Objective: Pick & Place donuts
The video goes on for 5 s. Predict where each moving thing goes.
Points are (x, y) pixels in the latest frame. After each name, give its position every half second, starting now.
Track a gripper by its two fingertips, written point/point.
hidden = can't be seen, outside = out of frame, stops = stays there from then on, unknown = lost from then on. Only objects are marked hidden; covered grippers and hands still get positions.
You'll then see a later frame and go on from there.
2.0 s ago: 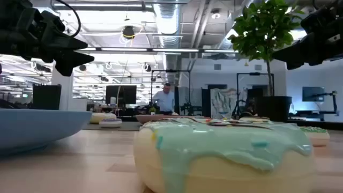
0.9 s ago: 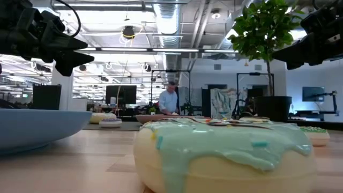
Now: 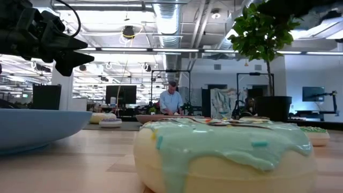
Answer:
small donut with green sprinkles: (312, 136) (312, 136) (312, 136) (312, 136) (312, 136) (312, 136) (311, 136) (310, 135) (308, 135) (272, 91) (224, 59)
robot's right gripper: (254, 10)/(254, 10) (250, 19)/(250, 19) (277, 57)/(278, 60) (298, 102)/(301, 99) (301, 115)/(299, 112) (315, 144)/(310, 138) (310, 143)/(306, 137) (309, 142)/(306, 138) (308, 141)/(306, 138) (285, 103)/(284, 109) (198, 40)/(206, 56)

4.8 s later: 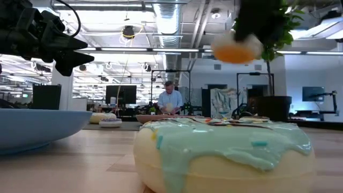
small donut with green sprinkles: (237, 48) (205, 74) (182, 103) hidden hidden hidden hidden hidden hidden hidden hidden
robot's right gripper: (230, 44)/(233, 61) (176, 63)/(185, 71) (175, 105)/(187, 107) (175, 119)/(189, 122) (175, 106)/(188, 109) (186, 73)/(196, 77) (249, 57)/(248, 59) (337, 53)/(334, 54) (323, 40)/(322, 40) (293, 49)/(293, 49) (273, 53)/(273, 53)

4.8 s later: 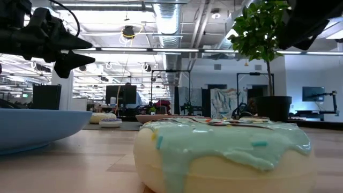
robot's left gripper: (95, 60)/(92, 48) (95, 60)/(94, 49) (95, 58)/(92, 43) (96, 55)/(95, 40) (104, 53)/(109, 46) (87, 85)/(98, 85) (94, 108)/(103, 109) (94, 112)/(102, 113) (97, 118)/(106, 119) (94, 118)/(105, 120) (93, 118)/(104, 120)
robot's right gripper: (279, 50)/(279, 50) (266, 54)/(266, 54) (254, 48)/(254, 48) (263, 68)/(263, 68) (287, 66)/(287, 66) (295, 67)/(295, 67) (294, 67)/(294, 67) (290, 68)/(290, 68) stops

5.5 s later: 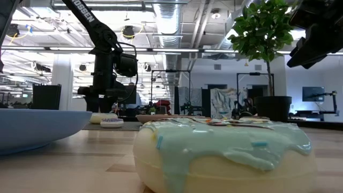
large pale yellow donut: (103, 118) (102, 118) (100, 118) (101, 104) (106, 71) (72, 51) (2, 70) hidden hidden hidden hidden
robot's left gripper: (95, 118)/(103, 120) (95, 119)/(101, 120) (92, 118)/(97, 120) (92, 111)/(97, 112) (102, 72)/(110, 70) (60, 64)/(71, 58) outside outside outside outside (59, 27)/(65, 10)
robot's right gripper: (289, 66)/(289, 66) (289, 66)/(289, 66) (289, 66)/(289, 66) (289, 66)/(289, 66) (289, 66)/(289, 66) (288, 65)/(288, 65) (285, 65)/(285, 65) (286, 76)/(286, 76) (284, 76)/(284, 76) (281, 71)/(281, 71) (279, 69)/(279, 69)

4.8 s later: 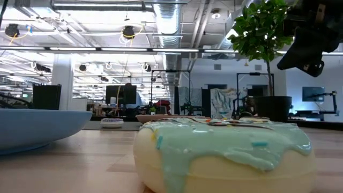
small white donut: hidden hidden hidden hidden hidden hidden hidden (284, 128) (263, 122) (210, 108) (169, 98)
robot's left gripper: outside (118, 32)/(120, 29) (146, 49)/(146, 49) (138, 45)/(138, 45) (94, 41)/(94, 41) (91, 34)/(91, 34) stops
robot's right gripper: (279, 69)/(279, 69) (279, 69)/(279, 69) (272, 65)/(272, 65) (244, 50)/(244, 50) (256, 80)/(260, 81) (269, 108)/(286, 107) (276, 131)/(294, 128) (275, 136)/(290, 134) (261, 118)/(274, 120) (167, 62)/(176, 71) (161, 106)/(171, 107)

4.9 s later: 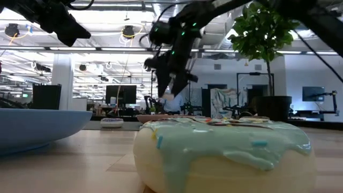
small white donut: (168, 96) (171, 104) (173, 109) hidden hidden hidden hidden hidden hidden hidden hidden
robot's left gripper: (91, 35)/(91, 35) (90, 37)/(90, 37) (91, 38)/(91, 38) (91, 38)/(91, 38) (96, 34)/(96, 34) (106, 54)/(104, 49) (111, 73)/(113, 69) (121, 99)/(129, 98) (120, 112)/(130, 112) (121, 112)/(130, 110) (123, 111)/(134, 110)
robot's right gripper: (160, 100)/(171, 102) (164, 111)/(175, 111) (165, 111)/(176, 111) (165, 105)/(176, 105) (176, 52)/(180, 56) (236, 42)/(236, 43) (299, 82)/(299, 82) (288, 83)/(288, 83) (294, 82)/(294, 82) stops

